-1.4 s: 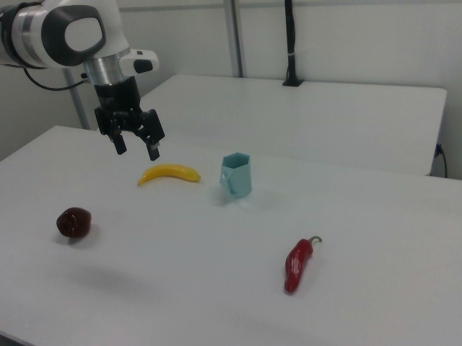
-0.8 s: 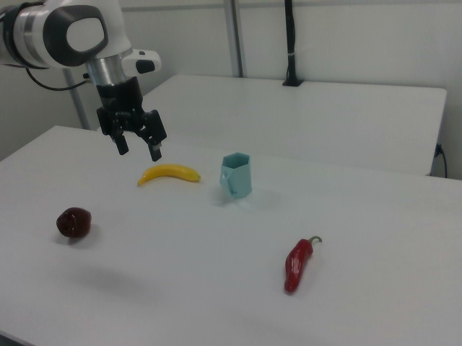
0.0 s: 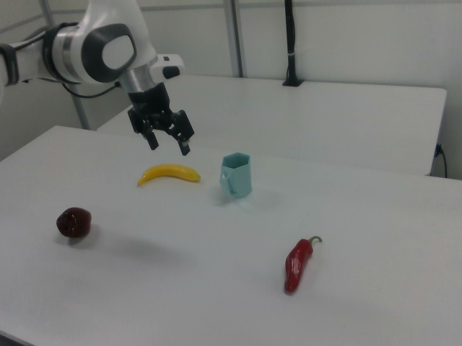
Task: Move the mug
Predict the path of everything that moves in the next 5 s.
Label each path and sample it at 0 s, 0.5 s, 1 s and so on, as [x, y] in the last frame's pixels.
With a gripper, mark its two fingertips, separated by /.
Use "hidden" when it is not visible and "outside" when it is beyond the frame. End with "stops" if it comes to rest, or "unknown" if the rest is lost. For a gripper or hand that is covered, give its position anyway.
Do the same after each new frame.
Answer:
light blue hexagonal mug: [236, 175] [236, 175] [236, 175] [236, 175] [236, 175] [236, 175] [236, 174] [237, 167] [237, 160] [219, 170] [194, 187]
gripper: [186, 153]/[157, 149] [214, 161]/[188, 156] [227, 176]/[202, 170] [238, 186]/[214, 179] [235, 193]/[217, 186] [232, 196]/[220, 190] [234, 192]/[223, 188] [233, 188]/[227, 186] [233, 180]/[227, 178] [218, 167]/[212, 165] [188, 191]/[182, 189]

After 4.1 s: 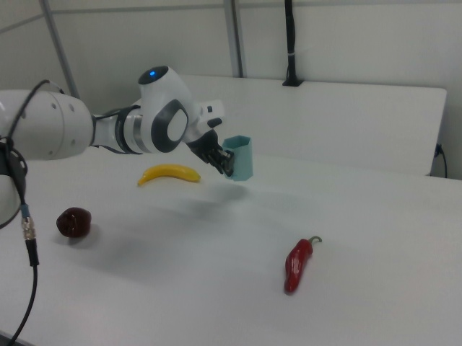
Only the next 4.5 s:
light blue hexagonal mug: [238, 158] [213, 174] [188, 191] [172, 206] [159, 220] [160, 222] stops
gripper: [231, 174]/[225, 172] [211, 169]/[205, 167] [181, 201]/[174, 199] [158, 231]/[151, 230] [153, 234]/[146, 234] [159, 235]/[152, 235] [161, 239]/[142, 237] [163, 202]/[135, 200] [152, 155]/[122, 152] [149, 140]/[119, 134]

